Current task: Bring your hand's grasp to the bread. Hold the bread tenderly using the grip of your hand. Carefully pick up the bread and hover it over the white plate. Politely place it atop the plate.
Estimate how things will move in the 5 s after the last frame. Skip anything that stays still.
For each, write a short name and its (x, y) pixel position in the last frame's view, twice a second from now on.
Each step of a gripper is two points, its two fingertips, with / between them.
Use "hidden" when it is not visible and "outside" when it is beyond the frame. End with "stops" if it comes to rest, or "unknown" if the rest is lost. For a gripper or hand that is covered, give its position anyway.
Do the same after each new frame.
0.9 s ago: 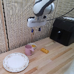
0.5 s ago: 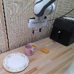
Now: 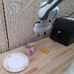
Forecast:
golden bread loaf: (45, 51) (45, 51) (45, 51) (45, 51) (45, 51) (45, 51) (46, 45) (45, 37) (40, 34) (32, 35) (25, 43)
gripper: (45, 35)/(39, 36) (49, 39)/(44, 40) (49, 43)/(45, 45) (48, 47)/(44, 49) (48, 50)/(44, 52) (48, 50)/(45, 51) (48, 44)/(45, 45) (47, 37)/(44, 37) (41, 33)/(38, 34) (34, 35)/(30, 36) (26, 41)/(21, 43)

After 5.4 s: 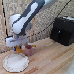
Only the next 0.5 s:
golden bread loaf: (18, 50) (16, 56)
gripper: (20, 49)/(15, 50) (17, 56)/(12, 58)

